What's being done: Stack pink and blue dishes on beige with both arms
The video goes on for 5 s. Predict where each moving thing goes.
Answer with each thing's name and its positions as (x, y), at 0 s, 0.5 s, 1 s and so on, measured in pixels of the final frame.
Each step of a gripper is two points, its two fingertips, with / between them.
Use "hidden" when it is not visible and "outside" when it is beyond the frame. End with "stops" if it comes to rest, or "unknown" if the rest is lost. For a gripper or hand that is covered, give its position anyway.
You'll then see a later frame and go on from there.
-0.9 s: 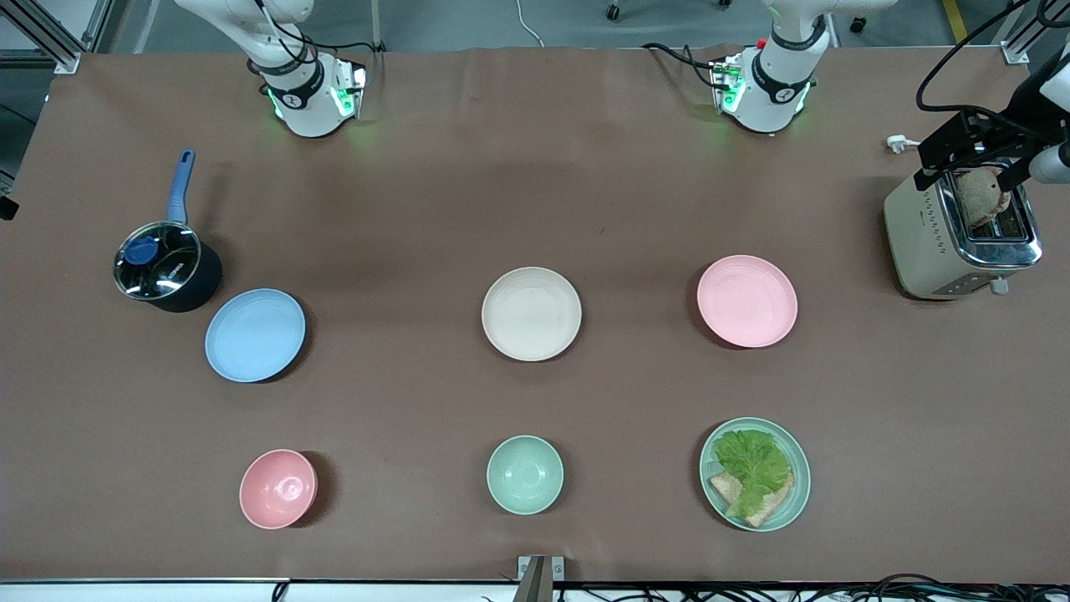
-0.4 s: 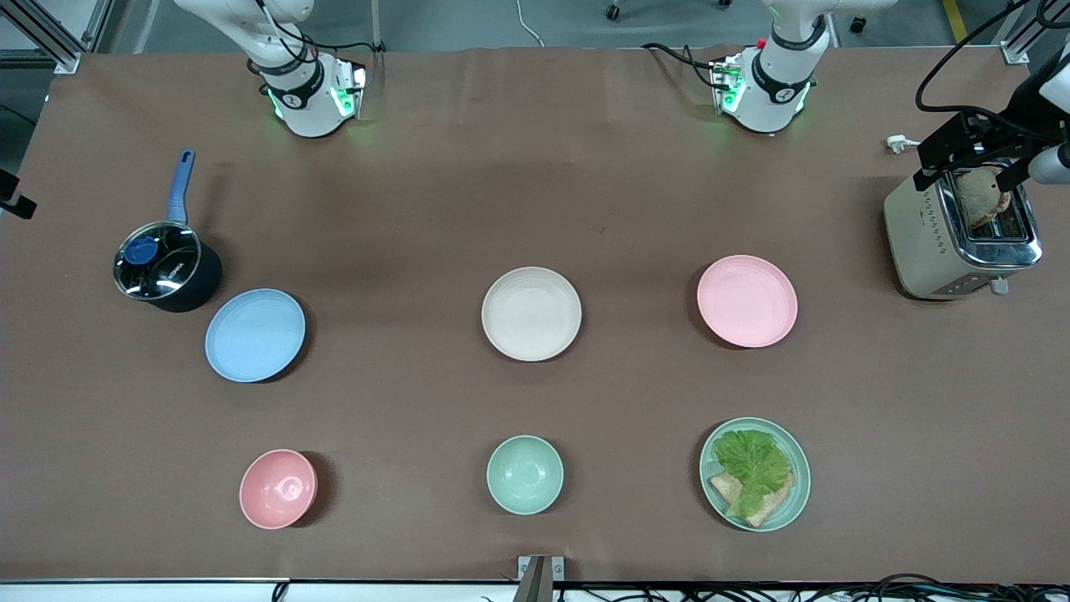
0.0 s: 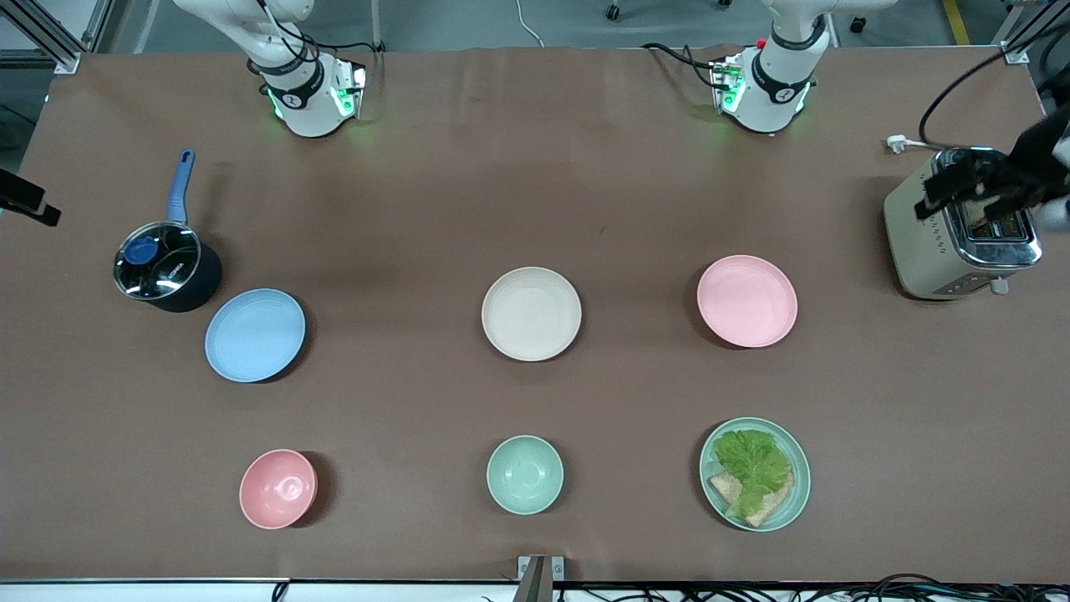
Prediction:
pink plate: (747, 301) (747, 301) (747, 301) (746, 302) (729, 301) (682, 297) (622, 300) (558, 306) (534, 310) stops
blue plate: (256, 334) (256, 334) (256, 334) (256, 334) (249, 336) (231, 340) (290, 323) (378, 297) (456, 294) (509, 300) (524, 303)
robot's left gripper: (920, 215)/(983, 217) (828, 296)/(875, 304) (790, 305)/(826, 313) (775, 309)/(800, 315) (784, 310)/(788, 310) (749, 306)/(752, 307) (621, 309)/(624, 309) (583, 304)/(586, 305) (569, 310)/(598, 311) (696, 312)/(748, 313) (844, 268)/(911, 268)
robot's right gripper: outside/(56, 220) (97, 300)/(145, 296) (172, 334)/(202, 326) (195, 339)/(219, 334) (217, 339)/(223, 338) (195, 340)/(197, 340) (206, 334)/(208, 334) (313, 303)/(315, 303) (411, 296)/(413, 296) (462, 302)/(464, 302) (479, 301)/(481, 301)

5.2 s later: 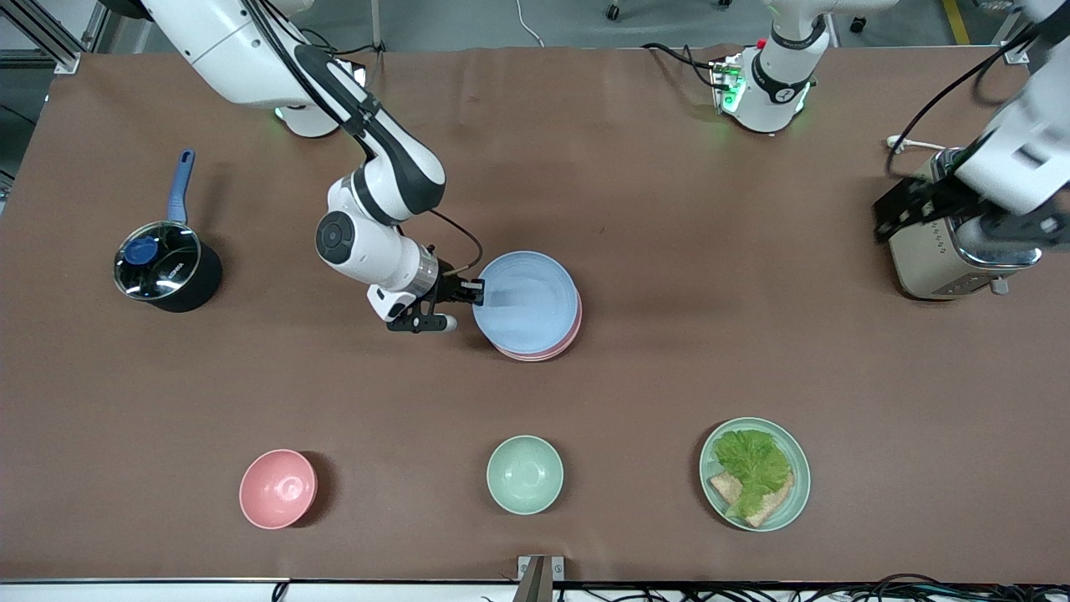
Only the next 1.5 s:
robot's left gripper: (881, 237)/(952, 239) (933, 185)/(1010, 184) stops
robot's right gripper: (479, 301)/(481, 301) (476, 304)/(486, 303) (419, 307)/(461, 302) (190, 284)/(249, 291)

